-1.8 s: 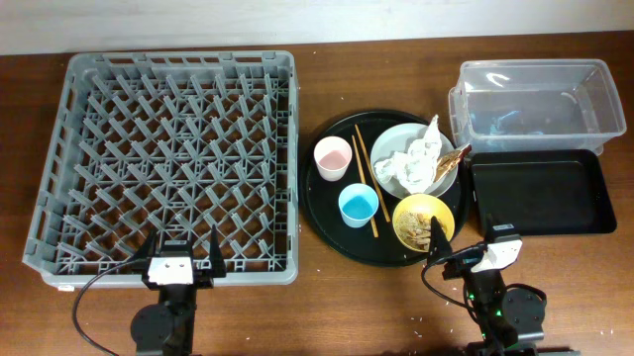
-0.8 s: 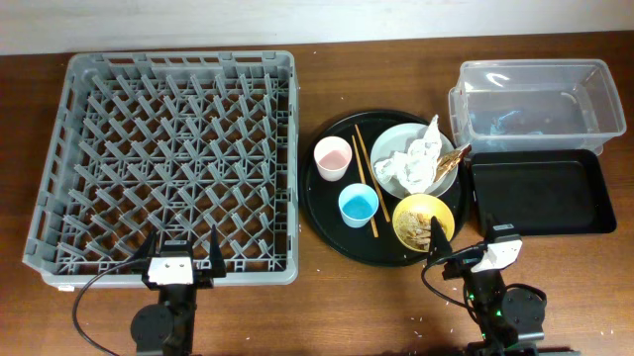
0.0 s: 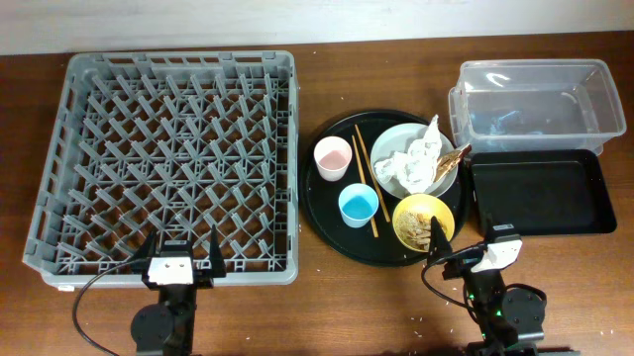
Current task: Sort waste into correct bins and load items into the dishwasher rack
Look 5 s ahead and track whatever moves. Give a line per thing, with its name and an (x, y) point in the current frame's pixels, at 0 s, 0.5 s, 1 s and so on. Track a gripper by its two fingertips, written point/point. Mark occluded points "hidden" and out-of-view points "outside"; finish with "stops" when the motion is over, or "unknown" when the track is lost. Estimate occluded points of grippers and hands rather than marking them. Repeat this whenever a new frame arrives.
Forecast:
crumpled white napkin: (412, 160) (412, 160) (412, 160) (412, 160) (411, 163) (410, 165) hidden hidden (510, 104) stops
gold foil wrapper: (450, 162) (450, 162) (450, 162) (450, 162) hidden hidden hidden hidden hidden (540, 126) (540, 126)
robot's left gripper: (157, 228)/(212, 228) (157, 228)/(212, 228) (157, 228)/(212, 227) (128, 215)/(193, 213) (130, 162)/(190, 161) (152, 170)/(204, 171) stops
robot's right gripper: (434, 218)/(483, 211) (434, 218)/(483, 211) (433, 215)/(482, 206) (446, 195)/(507, 175) (411, 153)/(458, 143) (407, 157)/(447, 172) (424, 165)/(424, 165) (559, 46)/(559, 46) (497, 72)/(546, 92) (400, 178)/(424, 185) (388, 208)/(403, 213)

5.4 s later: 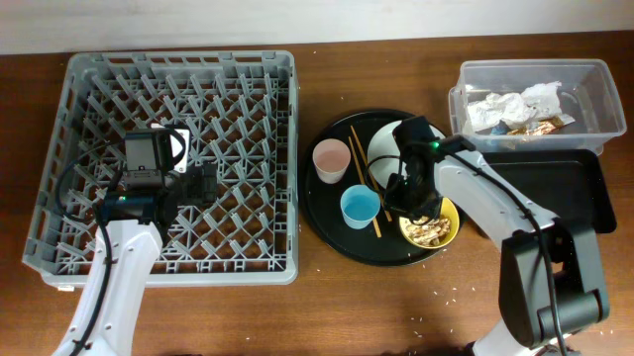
yellow bowl: (429, 221) (468, 189) (532, 153) (537, 170) (545, 172) (520, 184) (474, 200) (428, 216) (413, 227) stops
food scraps: (427, 228) (468, 200) (536, 170) (534, 203) stops
robot's left gripper: (156, 173)/(207, 174) (156, 173)/(207, 174) (156, 173)/(207, 174) (156, 173)/(207, 174) (156, 173)/(207, 174) (156, 173)/(207, 174) (156, 173)/(207, 174) (156, 172)/(207, 174) (156, 173)/(207, 174) (216, 155)/(254, 159) (270, 137)/(310, 143)
robot's right gripper: (399, 213)/(399, 213) (461, 155)/(461, 155) (523, 145)/(523, 145) (542, 174)/(542, 174) (554, 165)/(554, 165) (574, 166)/(574, 166) (465, 148)/(465, 148) (404, 209)/(404, 209) (383, 210)/(409, 212) (372, 169)/(406, 173) (432, 127)/(468, 140)

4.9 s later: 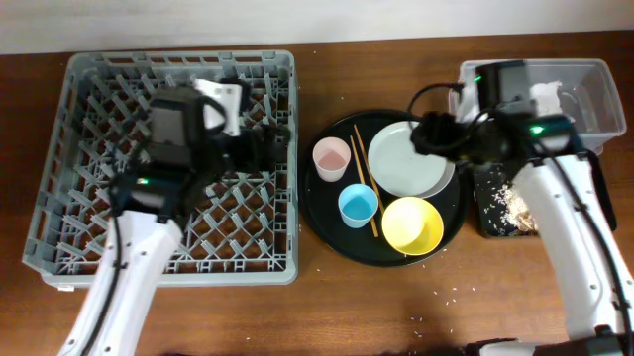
blue cup: (358, 206) (358, 206) (362, 206) (351, 181) (334, 154) (329, 150) (329, 150) (345, 177) (348, 207) (344, 216) (349, 182)
robot's left gripper: (247, 132)/(287, 136) (317, 174)/(346, 175) (338, 201)/(348, 202) (332, 163)/(332, 163) (333, 161)/(333, 161) (323, 155)/(323, 155) (323, 155)/(323, 155) (324, 157)/(324, 157) (327, 207)/(327, 207) (295, 162)/(325, 168) (226, 125)/(258, 122)
robot's right gripper: (413, 136)/(449, 147) (442, 135)/(480, 149) (443, 142)/(481, 155) (397, 143)/(416, 142) (351, 155)/(352, 143) (340, 161)/(342, 144) (334, 162)/(335, 144) (381, 120)/(394, 111) (405, 109)/(424, 111) (411, 132)/(436, 140) (351, 205)/(380, 204)

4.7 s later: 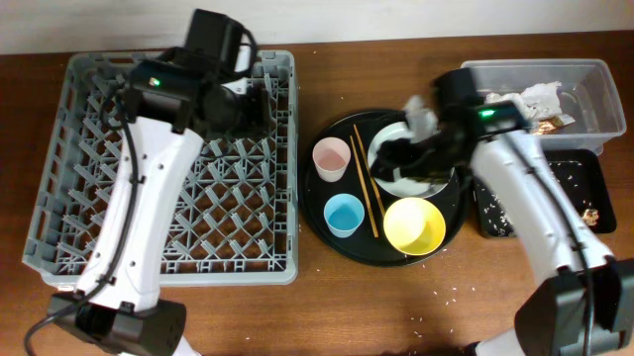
blue cup: (344, 216) (353, 159) (353, 111) (324, 107) (296, 127) (270, 165) (269, 209) (269, 217) stops
pink cup: (331, 159) (331, 159) (331, 159) (331, 159) (331, 159) (331, 159) (331, 159) (336, 144) (346, 114) (323, 106) (295, 113)
robot's left gripper: (237, 126)/(269, 124) (226, 125)/(258, 122) (303, 127)/(320, 132) (311, 122)/(311, 133) (311, 124)/(310, 130) (236, 188)/(266, 189) (243, 213)/(282, 219) (211, 141)/(260, 137) (247, 126)/(286, 125) (294, 116)/(292, 130) (301, 124)/(301, 134)
robot's right gripper: (373, 172)/(408, 174) (365, 208)/(366, 208) (371, 114)/(372, 114) (343, 102)/(343, 102) (324, 112)/(327, 111) (410, 131)/(447, 145) (422, 134)/(464, 145) (337, 144)/(358, 148) (365, 108)/(366, 108) (310, 107)/(310, 107) (299, 112)/(299, 112)

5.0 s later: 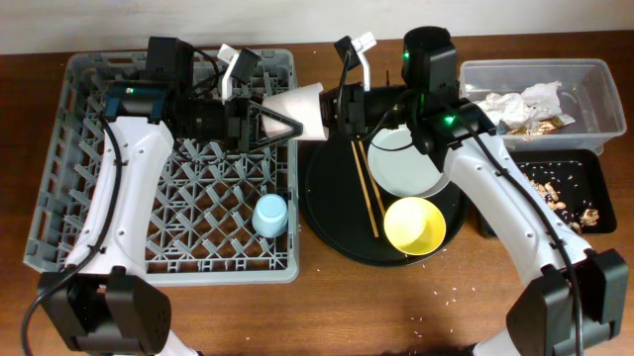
pink cup: (295, 113) (279, 102) (269, 143) (267, 162) (266, 168) stops
yellow bowl: (414, 226) (414, 226) (414, 226) (414, 226) (414, 226) (413, 221) (361, 166) (224, 72) (234, 74) (244, 72) (267, 94)
robot's left gripper: (301, 124)/(301, 134) (280, 115)/(281, 122) (246, 144)/(273, 152) (242, 145)/(282, 156) (361, 183)/(388, 197) (384, 203)/(400, 212) (363, 142)/(363, 142) (208, 82)/(208, 82) (219, 82)/(219, 82) (227, 80)/(227, 80) (254, 92)/(274, 93)
robot's right gripper: (299, 112)/(299, 112) (318, 99)/(328, 98) (350, 115)/(369, 119) (386, 107)/(409, 116) (553, 123)/(606, 153) stops

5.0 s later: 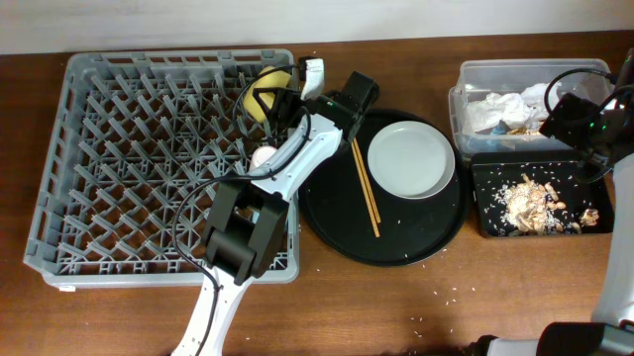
pale grey plate: (411, 159) (411, 159) (412, 160) (396, 127) hidden (199, 49) (213, 56) (217, 85) (218, 112) stops
wooden chopstick: (364, 186) (364, 186) (364, 186) (364, 185) (364, 184) (364, 184) (364, 184) (364, 184) (364, 184) (358, 185) (338, 166)
wooden chopstick: (365, 173) (365, 173) (365, 173) (366, 172) (367, 171) (367, 171) (367, 171) (367, 171) (367, 171) (386, 169) (399, 168)
robot's left gripper: (254, 92)/(274, 93) (340, 114)/(385, 126) (370, 137)/(391, 147) (380, 142)/(380, 142) (191, 35)/(191, 35) (175, 51)/(175, 51) (194, 60)/(194, 60) (233, 72)/(262, 74) (352, 162)/(373, 166) (350, 176)/(366, 177) (348, 170)/(348, 170)

